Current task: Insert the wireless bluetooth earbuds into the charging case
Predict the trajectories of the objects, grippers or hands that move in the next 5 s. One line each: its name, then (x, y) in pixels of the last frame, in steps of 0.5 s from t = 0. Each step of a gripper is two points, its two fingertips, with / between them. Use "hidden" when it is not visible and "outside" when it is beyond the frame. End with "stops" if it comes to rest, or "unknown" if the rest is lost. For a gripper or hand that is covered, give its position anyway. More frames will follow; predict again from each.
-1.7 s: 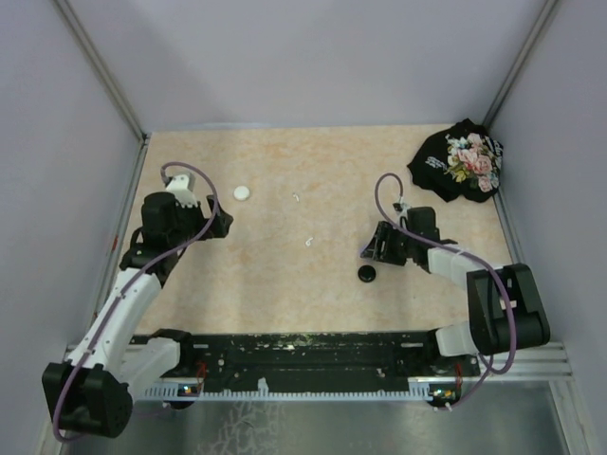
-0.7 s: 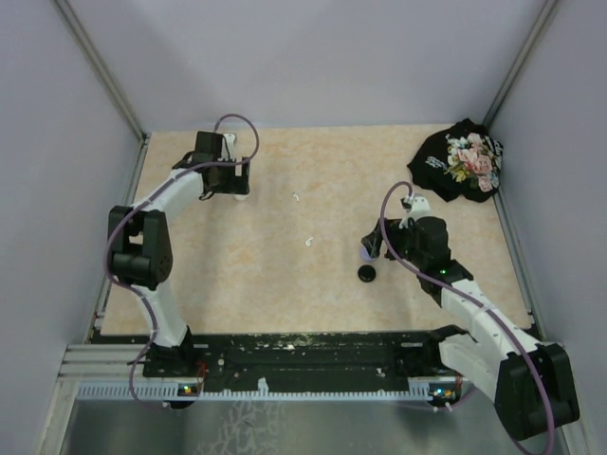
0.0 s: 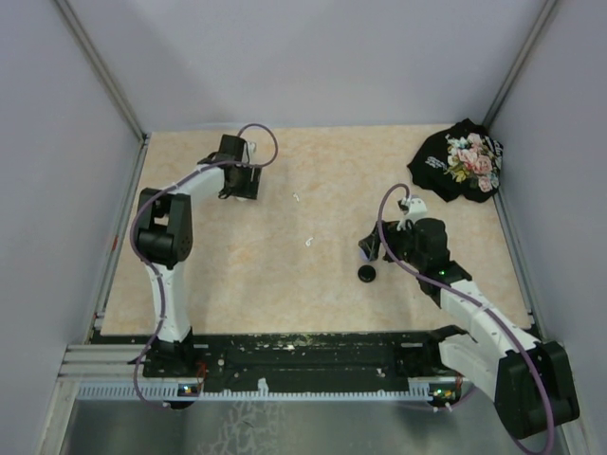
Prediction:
white charging case: (242, 193) hidden hidden hidden hidden (300, 226) (297, 226) (297, 227) (299, 233) (301, 236) (300, 239)
robot's left gripper: (234, 194)/(254, 197) (238, 200)/(252, 203) (252, 213)/(267, 218) (269, 225)/(284, 234) (288, 221)/(301, 235) (294, 220)/(307, 236) (294, 219)/(308, 237) (280, 214)/(302, 242) (274, 215)/(296, 243) (280, 217)/(298, 241) (279, 216)/(295, 237)
robot's right gripper: (360, 242)/(384, 239) (357, 245)/(380, 241) (344, 240)/(365, 234) (329, 231)/(345, 226) (308, 230)/(319, 223) (299, 231)/(305, 227) (298, 231)/(301, 229) (299, 231)/(302, 227) (302, 240)/(303, 234) stops

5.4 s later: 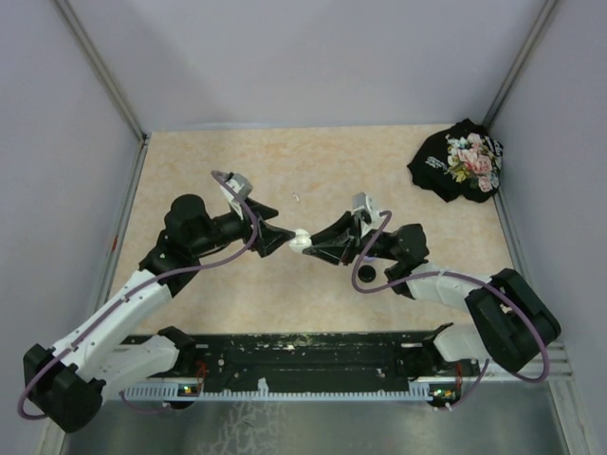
white charging case: (300, 241) (300, 244) (301, 246) (301, 246) (299, 247) (311, 244) (331, 236) (342, 229) (347, 226) (345, 228) (342, 231)
robot's left gripper: (279, 213)/(294, 232) (278, 212)/(293, 230) (289, 225)/(299, 244) (290, 224)/(299, 242) (286, 219)/(296, 234) (276, 213)/(292, 225) (275, 222)/(294, 226) (290, 230)/(310, 235) (300, 237)/(315, 243) (300, 239)/(305, 241) (273, 260)/(279, 262)
robot's right gripper: (302, 248)/(303, 241) (302, 250)/(302, 243) (302, 250)/(302, 243) (302, 250)/(302, 243) (302, 255)/(302, 248) (306, 253)/(307, 246) (331, 244)/(335, 239) (344, 235)/(349, 231) (346, 233)/(351, 229) (344, 236)/(349, 232) (341, 239)/(346, 235)

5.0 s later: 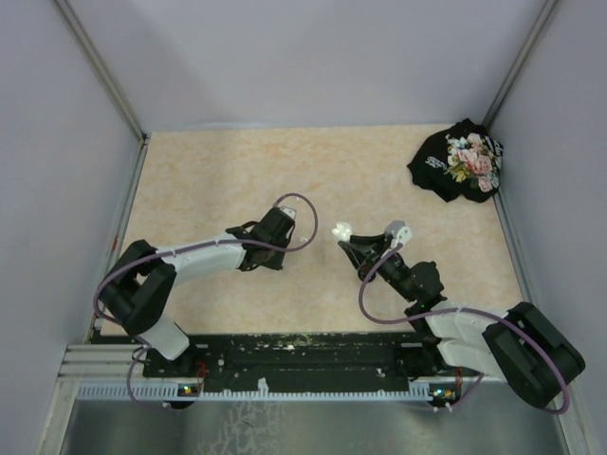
white charging case: (341, 231) (341, 232) (341, 232) (341, 232) (340, 233) (340, 233) (340, 233) (339, 234) (335, 234) (327, 232) (317, 230)
white earbud: (303, 239) hidden hidden hidden hidden hidden hidden hidden hidden hidden (311, 225)
robot's left gripper: (273, 260)/(280, 262) (292, 231)/(312, 237) (290, 233)/(309, 240) (279, 240)/(295, 246) (291, 235)/(302, 239) (297, 237)/(303, 240) (298, 238)/(302, 239) (296, 239)/(299, 240) (287, 233)/(290, 234) (296, 221)/(299, 222) (308, 222)/(310, 224)
robot's right gripper: (341, 239)/(346, 235) (340, 240)/(345, 235) (340, 240)/(345, 236) (340, 240)/(345, 236) (340, 240)/(344, 236) (340, 240)/(344, 236) (340, 240)/(344, 236) (339, 241)/(344, 237) (334, 242)/(338, 238) (328, 238)/(332, 234) (317, 240)/(321, 234)

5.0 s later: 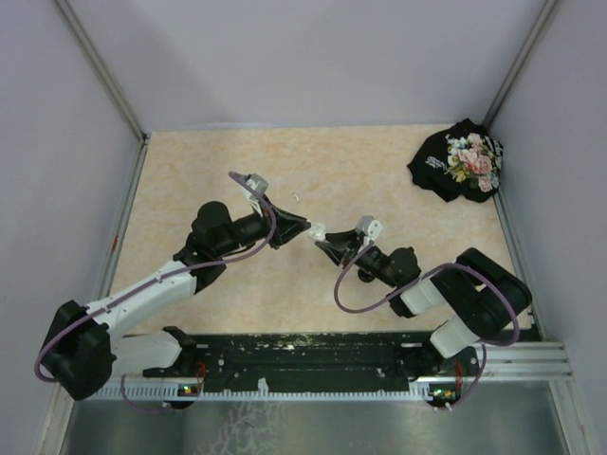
robot's left gripper: (309, 222)/(310, 224) (310, 220)/(311, 222) (312, 220)/(313, 222) (316, 223)/(317, 225) (315, 221)/(316, 223) (314, 221)/(315, 223) (311, 221)/(313, 223) (310, 219)/(314, 223) (311, 220)/(315, 225) (312, 224)/(316, 231) (314, 228)/(317, 236)

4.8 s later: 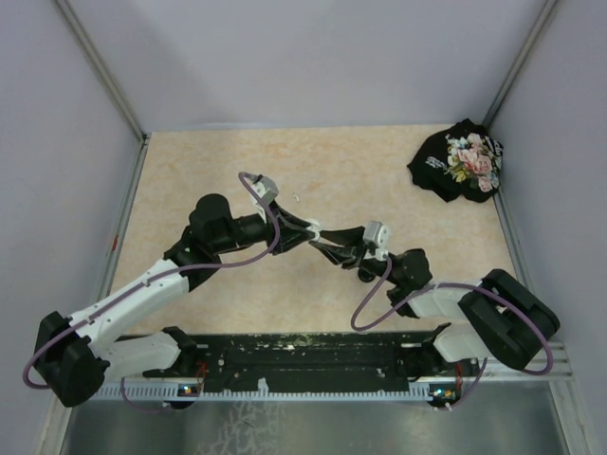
white charging case: (312, 229) (308, 232) (306, 232) (305, 233) (304, 232) (304, 231) (305, 231) (306, 231) (315, 227) (332, 224) (339, 224)
robot's left gripper: (312, 227)/(315, 235) (317, 234)/(319, 243) (307, 223)/(311, 235) (300, 231)/(307, 248) (301, 236)/(310, 250) (300, 240)/(308, 254) (304, 240)/(312, 254) (308, 236)/(316, 250) (293, 218)/(307, 231) (276, 194)/(295, 199) (283, 185)/(298, 188)
robot's right gripper: (309, 239)/(312, 232) (304, 244)/(307, 236) (304, 243)/(307, 235) (305, 241)/(307, 234) (304, 242)/(307, 235) (305, 241)/(308, 234) (305, 240)/(308, 233) (305, 241)/(308, 234) (314, 235)/(318, 229) (333, 233)/(338, 228) (337, 232)/(343, 227)

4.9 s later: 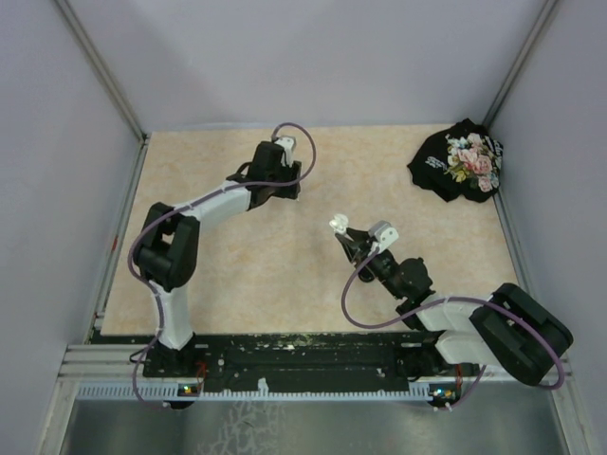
white charging case: (339, 224) (339, 225) (340, 227) (339, 228) (337, 228) (336, 229) (335, 229) (334, 227) (333, 226) (328, 224) (322, 221)
white earbud: (296, 197) (296, 197) hidden (290, 223) (282, 253) (280, 263) hidden hidden hidden hidden hidden
robot's left gripper: (281, 185)/(298, 189) (289, 185)/(301, 188) (292, 193)/(298, 195) (293, 210)/(295, 211) (279, 253)/(283, 255) (275, 256)/(283, 259) (276, 259)/(284, 262) (279, 259)/(282, 261) (283, 234)/(286, 236) (287, 208)/(289, 210) (298, 204)/(300, 207)
robot's right gripper: (337, 232)/(343, 228) (338, 233)/(344, 229) (338, 235)/(343, 231) (337, 236)/(343, 232) (335, 237)/(341, 233) (334, 238)/(340, 233) (334, 238)/(339, 234) (334, 238)/(339, 234) (332, 234)/(337, 230) (325, 233)/(329, 227) (318, 227)/(322, 220)

